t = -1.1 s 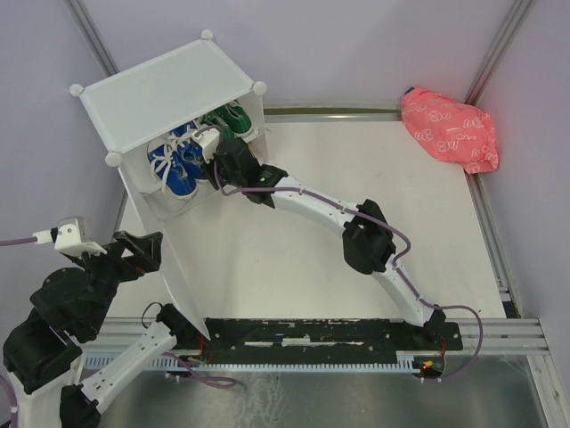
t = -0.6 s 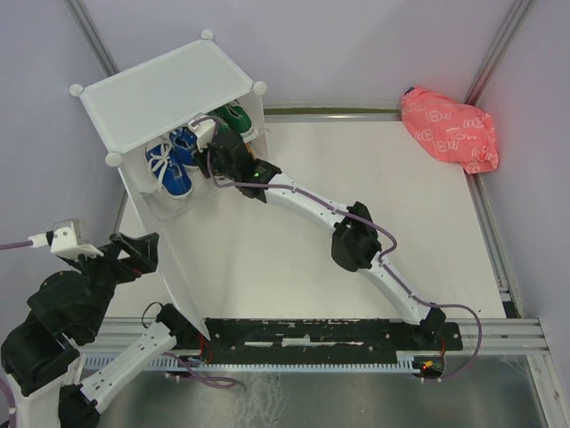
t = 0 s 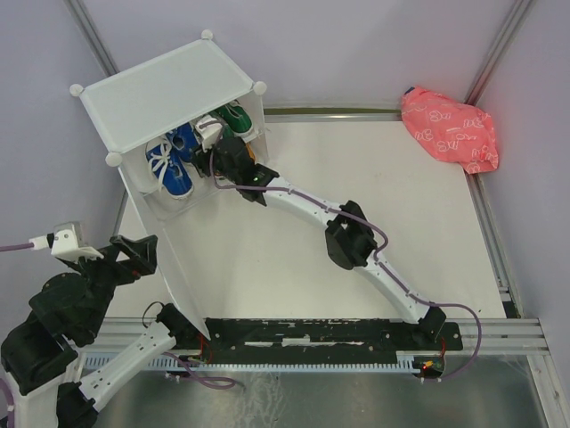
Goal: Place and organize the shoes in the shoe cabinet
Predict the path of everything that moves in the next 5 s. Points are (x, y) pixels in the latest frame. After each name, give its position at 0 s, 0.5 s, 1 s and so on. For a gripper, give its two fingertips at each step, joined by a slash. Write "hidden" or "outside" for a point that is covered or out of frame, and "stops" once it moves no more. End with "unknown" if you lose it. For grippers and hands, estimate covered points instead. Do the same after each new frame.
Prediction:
blue sneaker with white laces: (167, 167) (166, 165) (164, 165) (163, 164) (155, 159) stops
white cabinet door: (169, 257) (169, 257) (169, 257) (169, 257) (169, 257) (169, 257) (169, 257) (169, 257) (210, 198) (202, 161) (201, 160)
robot's left gripper: (122, 242)/(156, 233) (127, 241)/(161, 232) (126, 241)/(160, 233) (126, 241)/(159, 233) (124, 242)/(158, 234) (126, 242)/(159, 234) (127, 238)/(162, 229) (132, 231)/(166, 221) (226, 162)/(261, 164) (231, 172)/(265, 178) (232, 193)/(265, 199)
robot's right gripper: (190, 158)/(203, 149) (197, 177)/(214, 160) (174, 198)/(188, 179) (175, 180)/(176, 180) (165, 170)/(166, 170) (161, 166)/(169, 161) (180, 187)/(199, 173) (260, 157)/(283, 151) (306, 159)/(331, 156) (335, 173)/(363, 174) (329, 188)/(360, 189)

